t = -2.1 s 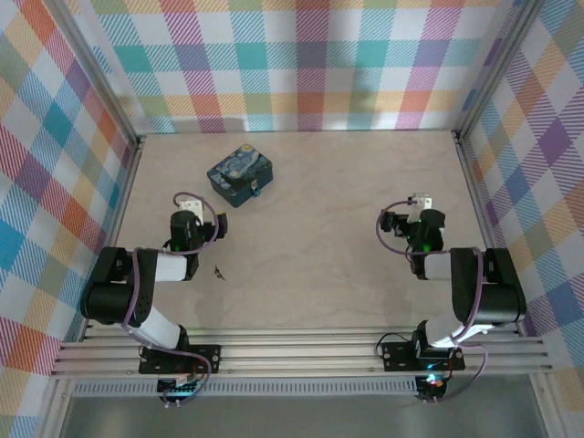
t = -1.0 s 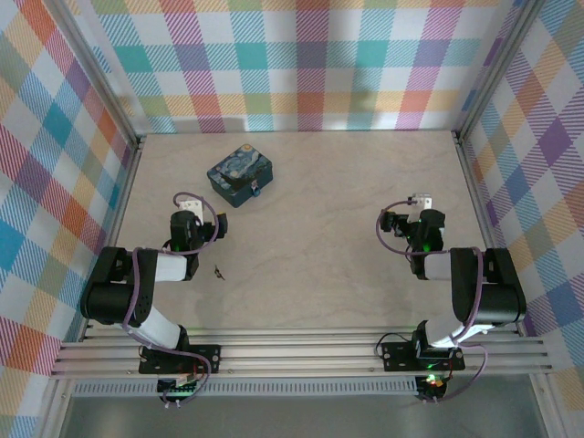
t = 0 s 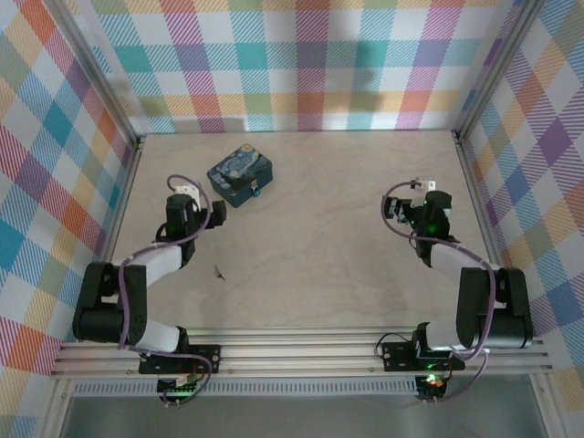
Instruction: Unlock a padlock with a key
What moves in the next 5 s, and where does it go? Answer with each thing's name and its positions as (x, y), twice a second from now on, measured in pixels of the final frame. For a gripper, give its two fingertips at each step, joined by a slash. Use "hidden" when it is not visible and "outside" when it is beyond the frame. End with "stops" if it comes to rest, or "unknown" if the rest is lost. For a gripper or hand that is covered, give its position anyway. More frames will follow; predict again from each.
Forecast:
blue painted tin box: (240, 175) (240, 175) (240, 175) (240, 175) (240, 175) (241, 176) (247, 178) (266, 184) (298, 190) (312, 195) (313, 200)
small blue padlock: (256, 192) (256, 192) (256, 192) (256, 192) (256, 192) (257, 193) (258, 197) (272, 206) (301, 213) (312, 218) (311, 223)
robot's left gripper: (183, 203)/(215, 202) (196, 194)/(218, 181) (223, 201)/(232, 194) (212, 224)/(223, 216) (210, 210)/(217, 202) (214, 192)/(220, 183) (219, 188)/(225, 180) (239, 190)/(247, 184) (271, 191)/(281, 186) (284, 196)/(300, 190) (264, 196)/(285, 191)
robot's right gripper: (392, 195)/(423, 195) (381, 176)/(411, 181) (326, 180)/(353, 181) (277, 162)/(301, 161) (262, 160)/(281, 159) (258, 161)/(269, 160) (265, 165)/(272, 165) (289, 181)/(296, 180) (323, 189)/(330, 190) (336, 202)/(345, 203) (334, 202)/(349, 204)

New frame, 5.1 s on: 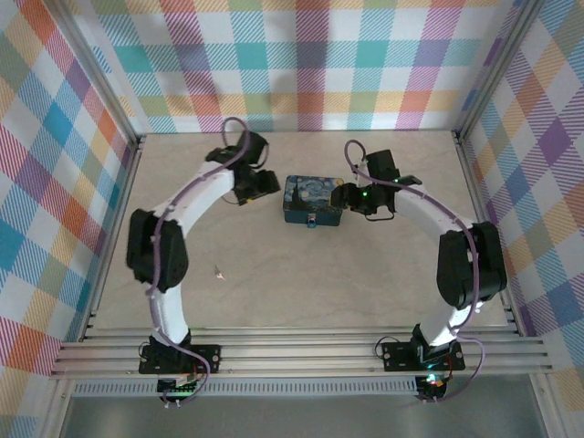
small keys on a ring: (219, 273) (219, 273) (219, 273) (229, 269) (239, 266) (247, 263) (248, 264) (249, 264) (250, 264) (261, 249) (280, 221)
robot's left gripper: (250, 195)/(271, 189) (201, 260)/(218, 251) (209, 267)/(221, 259) (209, 271)/(220, 263) (214, 269)/(214, 269) (224, 249)/(225, 248) (240, 258)/(248, 254) (242, 260)/(250, 256) (246, 259)/(246, 259) (256, 240)/(256, 240) (276, 210)/(276, 210)
robot's right gripper: (334, 200)/(349, 203) (326, 213)/(340, 216) (313, 222)/(327, 223) (311, 218)/(326, 220) (313, 218)/(328, 220) (316, 210)/(330, 213) (316, 211)/(330, 214) (316, 213)/(331, 216) (317, 212)/(332, 216) (329, 204)/(342, 212) (324, 187)/(333, 196)

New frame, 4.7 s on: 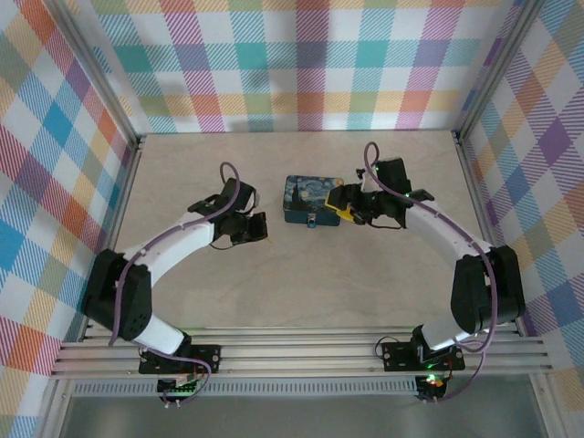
small keys on a ring: (268, 240) (287, 209) (297, 210) (299, 208) (300, 203) (300, 201) (299, 196) (297, 180) (304, 173) (310, 168) (312, 168)
robot's left gripper: (263, 231)/(263, 231) (283, 201)/(283, 201) (295, 205)/(295, 205) (297, 202)/(297, 202) (298, 198)/(298, 198) (297, 196)/(297, 196) (278, 186)/(292, 191) (287, 171)/(293, 170) (298, 165)/(301, 164) (305, 161)/(307, 160) (309, 160)/(309, 160)
robot's right gripper: (328, 200)/(340, 208) (320, 177)/(328, 185) (302, 184)/(308, 190) (300, 185)/(306, 192) (300, 187)/(304, 192) (301, 188)/(302, 189) (306, 176)/(306, 175) (311, 158)/(311, 158) (311, 147)/(311, 147) stops

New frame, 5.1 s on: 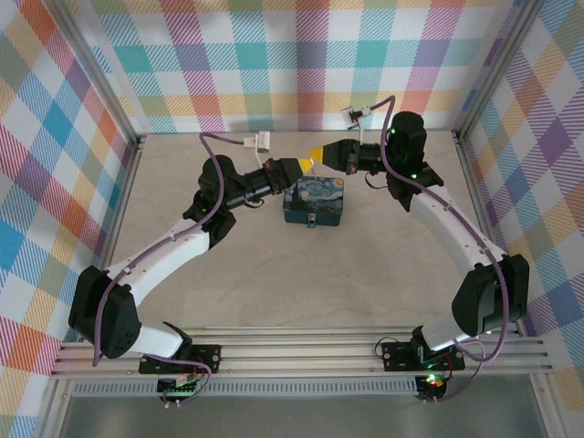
small keys on a ring: (313, 168) (304, 172) (291, 202) (276, 245) (274, 247) (273, 250) (271, 254) (268, 258) (267, 260) (267, 259) (272, 254)
robot's left gripper: (309, 161)/(309, 161) (300, 171)/(300, 171) (285, 197)/(285, 197) (272, 241)/(272, 241) (268, 247)/(269, 247) (269, 250)/(269, 250) (266, 257)/(266, 257) (264, 259)/(264, 259) (262, 259)/(262, 259) (261, 260)/(261, 260) (268, 248)/(268, 248)
robot's right gripper: (311, 150)/(311, 150) (321, 146)/(326, 147) (297, 201)/(308, 200) (307, 222)/(317, 222) (313, 215)/(324, 215) (311, 222)/(325, 220) (311, 217)/(325, 215) (306, 216)/(320, 214) (309, 209)/(314, 209) (307, 217)/(311, 216) (306, 225)/(310, 225)

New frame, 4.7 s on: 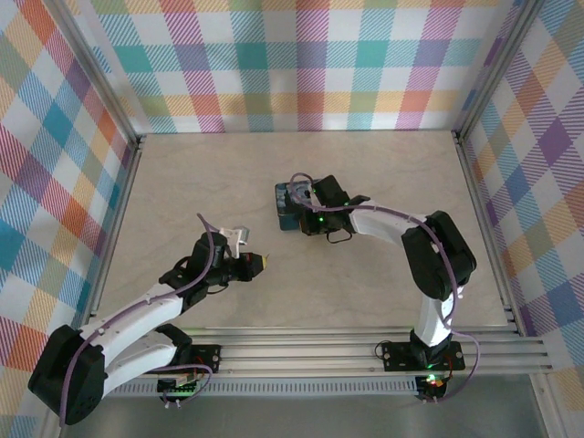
blue painted tin box: (306, 204) (302, 208) (298, 211) (295, 212) (295, 212) (297, 204) (296, 199) stops
small keys on a ring: (266, 258) (276, 251) (285, 244) (283, 242) (264, 247) (260, 253) stops
robot's left gripper: (262, 257)/(262, 257) (275, 247)/(275, 247) (282, 240)/(282, 240) (287, 237)/(287, 237) (258, 244)/(258, 244) (254, 253)/(254, 253) (257, 251)/(257, 251) (256, 249)/(257, 249) (251, 252)/(252, 252) (250, 253)/(250, 253) (254, 253)/(255, 253)
robot's right gripper: (305, 223)/(310, 222) (307, 222)/(311, 222) (305, 219)/(309, 220) (305, 217)/(306, 217) (281, 234)/(292, 233) (298, 223)/(312, 221) (289, 223)/(306, 220) (290, 214)/(305, 212) (292, 219)/(305, 217) (298, 216)/(304, 215) (303, 213)/(309, 212)

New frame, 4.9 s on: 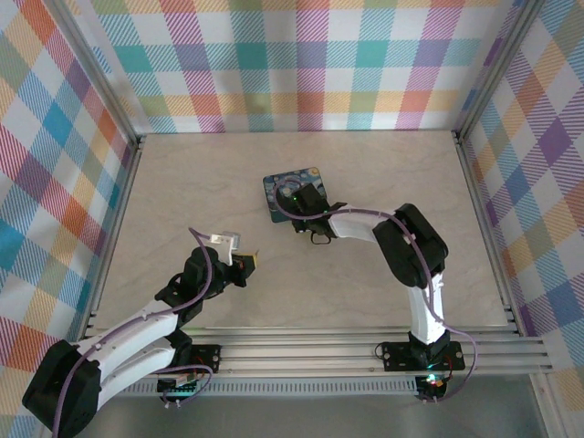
blue painted tin box: (295, 194) (298, 203) (301, 211) (305, 219) (306, 218) (306, 218) (306, 217) (307, 216) stops
small keys on a ring: (257, 254) (272, 249) (287, 245) (302, 240) (304, 238) (305, 236) (306, 235) (307, 234) (307, 233) stops
robot's left gripper: (252, 253)/(252, 253) (270, 251)/(270, 251) (291, 247)/(291, 247) (298, 240)/(298, 240) (301, 239)/(301, 239) (303, 237)/(303, 237) (301, 234)/(301, 234) (302, 234)/(302, 234) (303, 233)/(304, 233) (304, 232)/(304, 232) (306, 229)/(306, 229)
robot's right gripper: (301, 215)/(306, 214) (310, 219)/(316, 219) (310, 223)/(316, 225) stops

